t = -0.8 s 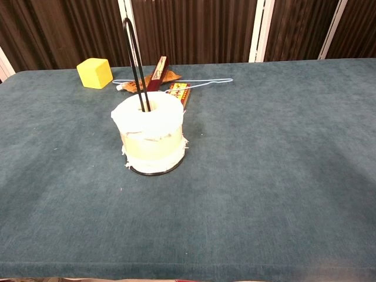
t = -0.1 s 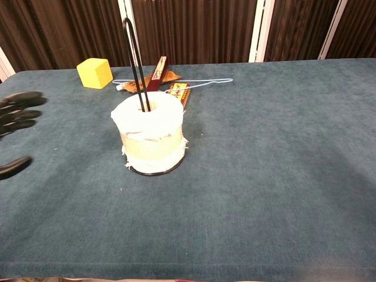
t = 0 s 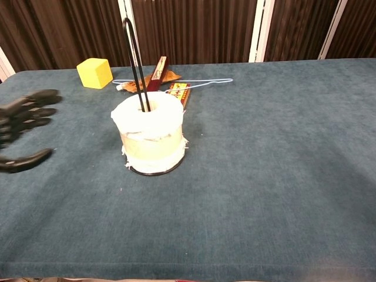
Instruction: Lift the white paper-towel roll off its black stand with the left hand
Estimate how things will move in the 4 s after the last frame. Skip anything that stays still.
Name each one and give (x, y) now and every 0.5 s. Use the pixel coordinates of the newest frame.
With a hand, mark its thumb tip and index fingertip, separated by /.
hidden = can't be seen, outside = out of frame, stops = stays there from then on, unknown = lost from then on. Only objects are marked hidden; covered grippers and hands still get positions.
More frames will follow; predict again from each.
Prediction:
white paper-towel roll: (150, 132) (150, 132) (153, 131) (156, 128) (156, 90) (132, 27) (81, 6) (70, 56) (88, 118)
black wire stand: (147, 108) (147, 108) (149, 107) (153, 105) (161, 104) (163, 101) stops
left robot hand: (52, 151)/(58, 92) (110, 145)/(107, 95) (144, 140)/(134, 95) (153, 133)/(143, 93) (151, 90)/(136, 54) outside outside outside (81, 123)/(73, 79)

